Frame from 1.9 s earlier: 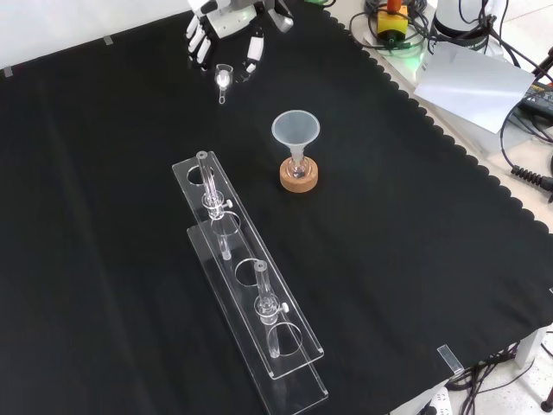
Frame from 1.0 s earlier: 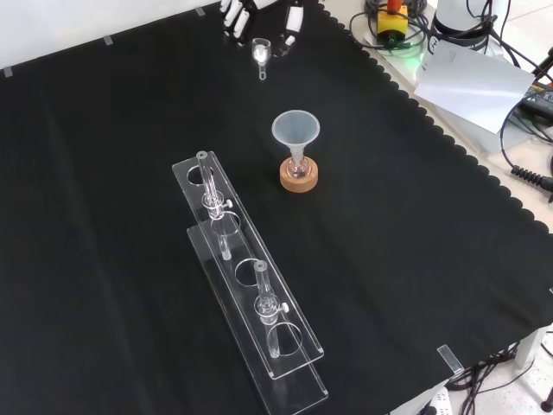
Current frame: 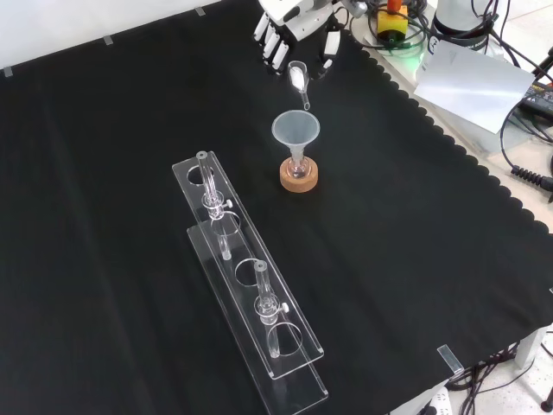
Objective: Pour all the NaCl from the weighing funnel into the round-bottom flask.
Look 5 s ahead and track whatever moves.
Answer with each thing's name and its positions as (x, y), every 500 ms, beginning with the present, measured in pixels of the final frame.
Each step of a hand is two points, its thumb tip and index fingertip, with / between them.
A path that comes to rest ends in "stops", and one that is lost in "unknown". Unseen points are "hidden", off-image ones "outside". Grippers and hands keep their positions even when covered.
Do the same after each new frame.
glass weighing funnel: (300, 82) (296, 87) (293, 90) (291, 89) (289, 88) stops
white five-fingered robot hand: (318, 75)/(283, 73) (314, 80)/(279, 78) (310, 82)/(276, 81) (309, 81)/(274, 80) (307, 80)/(273, 80) stops

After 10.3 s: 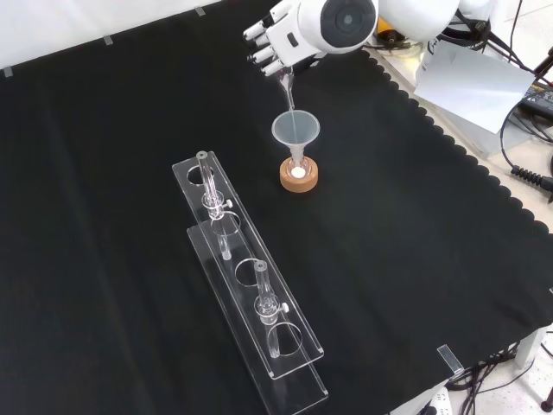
white five-fingered robot hand: (303, 70)/(270, 73) (305, 73)/(273, 78) (308, 75)/(276, 82) (307, 75)/(276, 83) (307, 74)/(277, 83) (307, 73)/(277, 84) (307, 73)/(277, 83) (307, 73)/(277, 83) (304, 71)/(275, 80) (301, 67)/(269, 73) (297, 63)/(264, 67)

